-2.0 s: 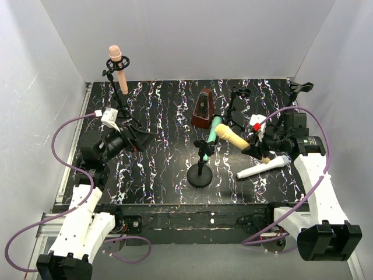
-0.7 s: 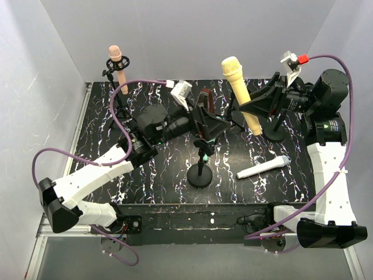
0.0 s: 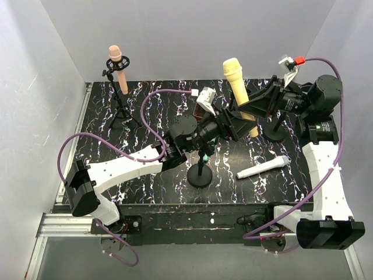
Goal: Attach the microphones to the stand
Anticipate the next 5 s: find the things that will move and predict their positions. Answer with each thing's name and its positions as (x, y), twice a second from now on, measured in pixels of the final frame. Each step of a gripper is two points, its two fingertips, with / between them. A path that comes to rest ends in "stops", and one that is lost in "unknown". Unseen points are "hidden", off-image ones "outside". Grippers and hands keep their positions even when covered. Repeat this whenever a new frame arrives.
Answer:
yellow microphone: (240, 96) (240, 100) (224, 102) (192, 110) (181, 127) (180, 132) (185, 134) (188, 128) (190, 127) (194, 132) (197, 133)
robot's left gripper: (246, 119)/(255, 122) (251, 120)/(258, 122) (244, 126)/(248, 128) (198, 134)/(201, 139) (174, 149)/(178, 154) (173, 154)/(176, 160) (177, 157)/(180, 163) (183, 149)/(186, 155) stops
robot's right gripper: (238, 107)/(240, 102) (238, 111)/(238, 107) (242, 116)/(243, 106) (247, 131)/(247, 114) (248, 132)/(251, 115) (245, 144)/(251, 124) (243, 149)/(247, 130) (238, 152)/(240, 132) (218, 155)/(215, 134) (210, 158)/(207, 139) (209, 158)/(206, 141)

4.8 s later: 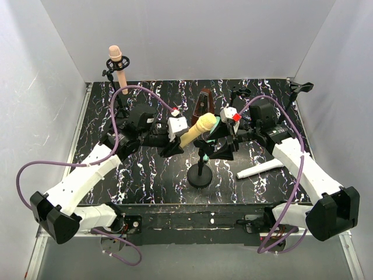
yellow microphone: (196, 132) (198, 134) (198, 134) (200, 135) (201, 137) (202, 138) (202, 139) (203, 139) (204, 142) (205, 148) (204, 147)
robot's left gripper: (183, 145)/(184, 151) (186, 148)/(186, 154) (186, 148)/(187, 154) (187, 150)/(188, 155) (191, 155)/(192, 160) (193, 156)/(193, 160) (193, 156)/(193, 161) (192, 157)/(193, 161) (192, 152)/(194, 161) (185, 147)/(189, 168) (173, 150)/(179, 172)
robot's right gripper: (209, 157)/(206, 140) (208, 156)/(206, 139) (207, 156)/(205, 142) (207, 154)/(206, 147) (207, 155)/(206, 146) (208, 155)/(206, 147) (208, 154)/(207, 149) (209, 155)/(207, 147) (215, 164)/(211, 145) (222, 168)/(219, 148) (229, 171)/(229, 151)

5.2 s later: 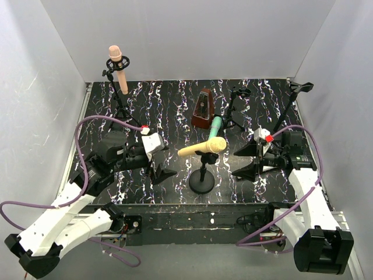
yellow microphone: (204, 147) (204, 147) (204, 147) (204, 147) (204, 147) (204, 147) (204, 147) (204, 147) (205, 146) (205, 146) (175, 131)
black round-base microphone stand: (203, 172) (203, 172) (203, 172) (203, 172) (203, 172) (203, 172) (203, 172) (203, 172) (203, 172) (204, 172) (175, 156)
robot's left gripper: (170, 150)/(177, 172) (168, 146)/(176, 169) (169, 140)/(177, 165) (176, 135)/(184, 159) (190, 136)/(192, 161) (204, 135)/(202, 159) (208, 141)/(205, 159) (210, 142)/(207, 157) (210, 142)/(207, 158) (209, 146)/(208, 155) (183, 126)/(185, 134)
robot's right gripper: (232, 172)/(234, 154) (235, 170)/(239, 153) (236, 169)/(241, 152) stops

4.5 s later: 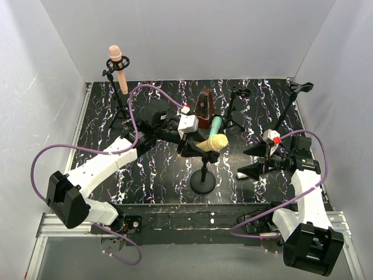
yellow microphone: (205, 146) (173, 130) (141, 115) (119, 105) (114, 106) (109, 108) stops
black round-base microphone stand: (204, 172) (173, 155) (142, 137) (122, 127) (121, 127) stops
robot's left gripper: (209, 146)/(208, 155) (180, 124)/(183, 132) (133, 102)/(140, 107) (117, 96)/(126, 99) (112, 100)/(120, 101) (100, 103)/(120, 104) (88, 104)/(113, 103) (88, 99)/(113, 96) (117, 98)/(137, 102) (149, 107)/(162, 113) (178, 127)/(191, 136)

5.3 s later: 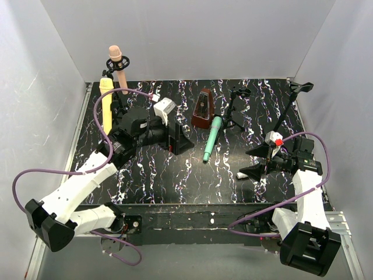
robot's left gripper: (181, 136)/(194, 145) (179, 141)/(193, 149) (175, 142)/(189, 150) (173, 143)/(188, 153) (171, 146)/(185, 157) (170, 147)/(184, 158) (171, 148)/(185, 158) (173, 148)/(187, 156) (179, 143)/(192, 152) (214, 117)/(224, 130) (229, 99)/(237, 112)
robot's right gripper: (240, 169)/(246, 153) (240, 169)/(246, 152) (242, 167)/(249, 151) (246, 164)/(253, 150) (254, 151)/(269, 141) (255, 143)/(271, 136) (257, 127)/(272, 120) (247, 115)/(259, 98) (239, 124)/(248, 105) (237, 168)/(246, 154) (241, 161)/(251, 149)

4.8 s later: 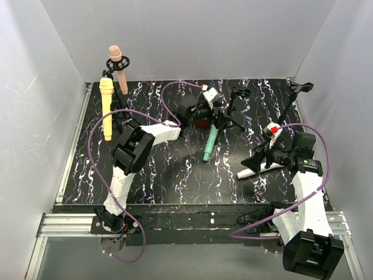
small black tripod microphone stand: (233, 111) (233, 111) (239, 110) (224, 115) (186, 132) (175, 144) (173, 152) (171, 158) stops
robot's left gripper: (224, 105)/(233, 118) (235, 100)/(238, 105) (246, 100)/(246, 100) (233, 106)/(233, 107) (184, 123)/(185, 124) (180, 135)/(180, 136) (177, 142)/(178, 143) (168, 138)/(174, 145) (155, 141)/(169, 156) (133, 148)/(151, 160) (126, 150)/(146, 159)
robot's right gripper: (241, 161)/(252, 150) (241, 161)/(251, 149) (241, 161)/(251, 149) (240, 166)/(249, 152) (241, 166)/(249, 152) (241, 165)/(249, 151) (241, 165)/(249, 152) (242, 165)/(250, 151) (242, 162)/(249, 150) (217, 143)/(230, 136) (205, 141)/(221, 141)

